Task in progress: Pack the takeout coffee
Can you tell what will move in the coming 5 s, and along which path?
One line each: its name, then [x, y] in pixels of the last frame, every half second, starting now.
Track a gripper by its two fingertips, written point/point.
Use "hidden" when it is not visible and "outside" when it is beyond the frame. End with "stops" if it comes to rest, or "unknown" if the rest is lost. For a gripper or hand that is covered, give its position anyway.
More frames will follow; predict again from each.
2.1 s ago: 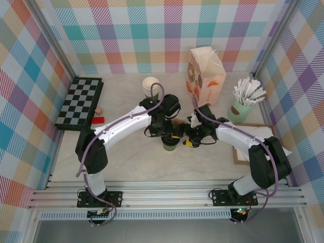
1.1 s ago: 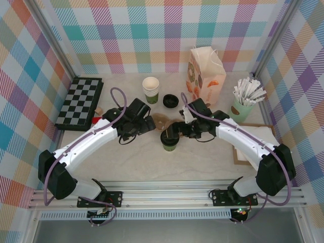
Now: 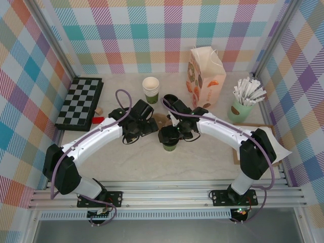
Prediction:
green coffee cup with black lid: [170, 140] [172, 141] [197, 132] [210, 112] [210, 98] [212, 96] [216, 99] stops
printed paper bag: [205, 77] [205, 77] [205, 77] [204, 75] [201, 70] [199, 67] stops
robot's left gripper: [135, 136]/[153, 129] [135, 136]/[153, 129] [138, 130]/[156, 123] [135, 125]/[153, 119] [132, 123]/[151, 117] [132, 122]/[150, 116] [132, 123]/[150, 117] [132, 124]/[150, 118] [135, 123]/[153, 120] [142, 121]/[156, 120] [144, 127]/[153, 127]
robot's right gripper: [162, 140]/[179, 138] [167, 140]/[180, 138] [194, 131]/[207, 134] [207, 105]/[220, 111] [204, 89]/[216, 94] [208, 92]/[220, 98] [210, 94]/[225, 101] [211, 92]/[226, 99] [216, 62]/[233, 69] [213, 60]/[227, 66] [208, 63]/[223, 68]

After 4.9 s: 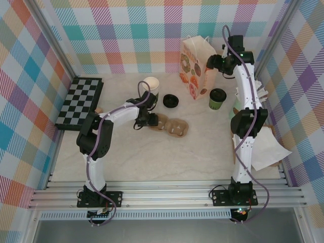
printed paper bag: [199, 67] [199, 67] [199, 67] [198, 64] [190, 51] [139, 89] [130, 118] stops
robot's left gripper: [146, 124]/[154, 124] [146, 127]/[154, 127] [144, 130]/[152, 130] [143, 130]/[151, 129] [131, 118]/[145, 117] [77, 125]/[97, 113] [73, 127]/[92, 113] [97, 120]/[114, 109] [92, 124]/[109, 112] [93, 127]/[110, 115] [94, 128]/[111, 116]
robot's right gripper: [209, 65]/[221, 69] [213, 53]/[228, 64] [213, 62]/[222, 68] [214, 61]/[215, 62] [207, 48]/[208, 48] [166, 78]/[166, 78] [144, 110]/[147, 110] [160, 109]/[180, 112] [167, 122]/[183, 128] [163, 120]/[178, 126] [172, 127]/[177, 129]

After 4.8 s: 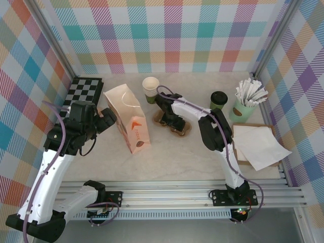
printed paper bag: [129, 118] [129, 118] [129, 118] [129, 118] [132, 117] [142, 120] [155, 127] [157, 127] [155, 126] [153, 125] [151, 124]
brown cardboard cup carrier: [172, 124] [177, 124] [177, 107] [173, 92] [172, 81] [168, 75] [168, 82] [162, 95] [158, 108] [156, 115] [156, 115]
robot's left gripper: [93, 128]/[110, 116] [96, 128]/[113, 117] [93, 111]/[113, 101] [107, 91]/[118, 85] [111, 99]/[111, 99] [143, 94]/[143, 94] [151, 100]/[151, 100] [150, 98]/[150, 98] [146, 94]/[146, 94] [143, 90]/[143, 90] [142, 90]/[142, 90]
robot's right gripper: [167, 125]/[178, 129] [178, 128]/[179, 128] [177, 106]/[178, 106] [178, 87]/[179, 87] [172, 82]/[173, 82] [168, 71]/[169, 70] [169, 75]/[170, 74] [159, 96]/[159, 95] [158, 110]/[159, 110] [158, 115]/[159, 114] [158, 114]/[159, 114]

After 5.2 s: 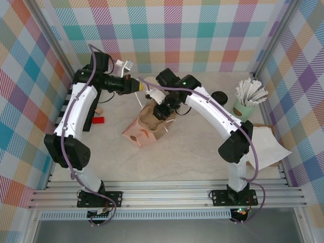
printed paper bag: [150, 124] [154, 117] [151, 124] [157, 121] [156, 120] [157, 118] [158, 116] [160, 114] [163, 112] [165, 112] [167, 114]
brown cardboard cup carrier: [154, 116] [159, 111] [154, 119] [160, 119] [155, 114] [156, 115] hidden hidden hidden hidden hidden
robot's left gripper: [142, 88]/[142, 88] [138, 88]/[138, 88] [144, 87]/[144, 87] [155, 84]/[155, 84] [148, 79]/[148, 79] [143, 73]/[143, 73] [150, 76]/[150, 76] [150, 74]/[150, 74] [152, 67]/[152, 66] [154, 77]/[155, 77] [154, 78]/[154, 78]
robot's right gripper: [157, 117]/[158, 116] [163, 113]/[164, 112] [158, 119]/[159, 118] [160, 115]/[161, 114] [156, 111]/[156, 110] [160, 114]/[161, 114] [162, 118]/[162, 118] [167, 127]/[168, 127] [168, 127]/[170, 125] [167, 132]/[173, 127] [161, 128]/[171, 119]

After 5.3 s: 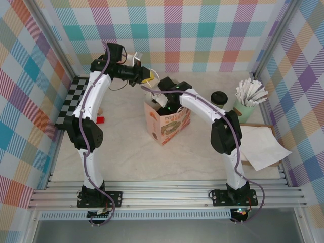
printed paper bag: [168, 115] [169, 120] [169, 119] [178, 121] [176, 118] [178, 122] [170, 116] [165, 110] [159, 106] [154, 108] [157, 115]
brown cardboard cup carrier: hidden hidden hidden hidden hidden hidden [170, 124] [165, 117] [158, 113] [154, 114] [158, 117]
robot's left gripper: [154, 78]/[154, 78] [153, 78]/[153, 78] [153, 79]/[153, 79] [151, 81]/[151, 81] [154, 83]/[154, 83] [155, 84]/[155, 84] [155, 85]/[155, 85] [156, 77]/[156, 77] [159, 71]/[159, 71] [156, 79]/[158, 78] [131, 96]/[146, 93]
robot's right gripper: [160, 122]/[170, 113] [165, 129]/[172, 123] [167, 129]/[172, 123] [156, 111]/[168, 97] [148, 103]/[161, 89] [151, 79]/[168, 65] [164, 49]/[186, 39] [177, 89]/[191, 84] [176, 85]/[180, 84] [176, 100]/[176, 100] [184, 111]/[184, 111]

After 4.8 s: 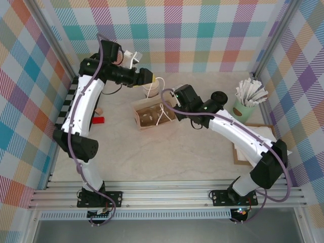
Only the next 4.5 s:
printed paper bag: [154, 111] [162, 120] [162, 116] [161, 118] [161, 113] [162, 112] stops
brown cardboard cup carrier: [155, 116] [162, 117] [162, 116] [161, 122] [161, 121] hidden hidden hidden hidden hidden
robot's left gripper: [146, 83]/[155, 81] [135, 110]/[150, 109] [136, 113]/[154, 117] [133, 107]/[152, 108] [132, 108]/[148, 108] [137, 103]/[146, 103] [137, 99]/[139, 100] [143, 88]/[147, 90] [134, 80]/[147, 85] [132, 77]/[146, 80]
robot's right gripper: [180, 106]/[181, 105] [183, 122]/[184, 122] [185, 124]/[186, 124] [178, 126]/[180, 125] [179, 115]/[189, 114] [181, 99]/[200, 101] [205, 95]/[223, 99] [210, 92]/[228, 95] [213, 93]/[231, 96] [213, 95]/[230, 99]

